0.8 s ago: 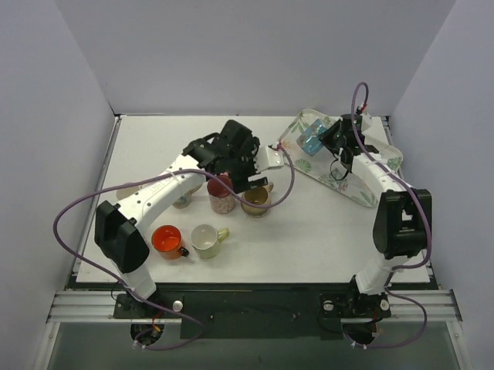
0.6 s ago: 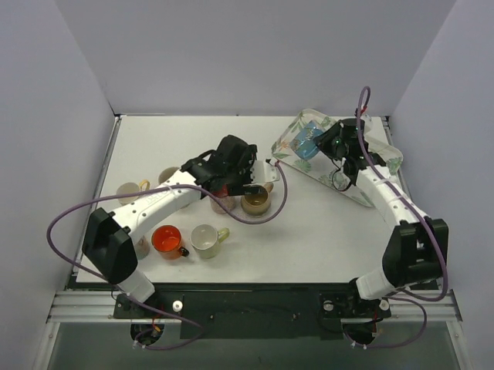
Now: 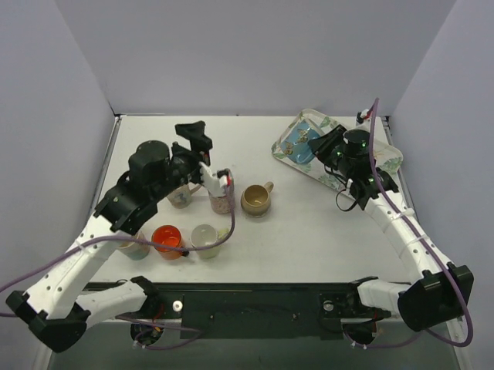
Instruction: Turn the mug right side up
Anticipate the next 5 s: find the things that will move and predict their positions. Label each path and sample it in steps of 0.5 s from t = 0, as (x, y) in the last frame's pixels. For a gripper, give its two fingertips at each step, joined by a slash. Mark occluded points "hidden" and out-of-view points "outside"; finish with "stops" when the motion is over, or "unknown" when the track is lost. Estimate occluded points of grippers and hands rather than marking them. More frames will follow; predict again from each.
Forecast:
blue butterfly mug: (299, 144) (296, 146) (291, 149) (282, 154) (272, 168) (267, 209) (248, 244) (254, 239) stops
robot's left gripper: (205, 124)/(208, 154) (257, 161)/(256, 178) (268, 153)/(269, 166) (272, 143)/(273, 149) (272, 156)/(271, 160) (270, 194)/(270, 200) (241, 234)/(242, 239) (248, 226)/(250, 231) (247, 208)/(253, 232) (158, 145)/(182, 160) (98, 172)/(126, 165)
robot's right gripper: (311, 142)/(313, 144) (310, 147)/(312, 148) (304, 152)/(306, 153) (288, 160)/(289, 161) (305, 152)/(327, 160) (337, 167)/(367, 175) (338, 176)/(367, 184) (338, 174)/(366, 182) (337, 176)/(365, 183) (342, 198)/(369, 207) (349, 201)/(374, 212)

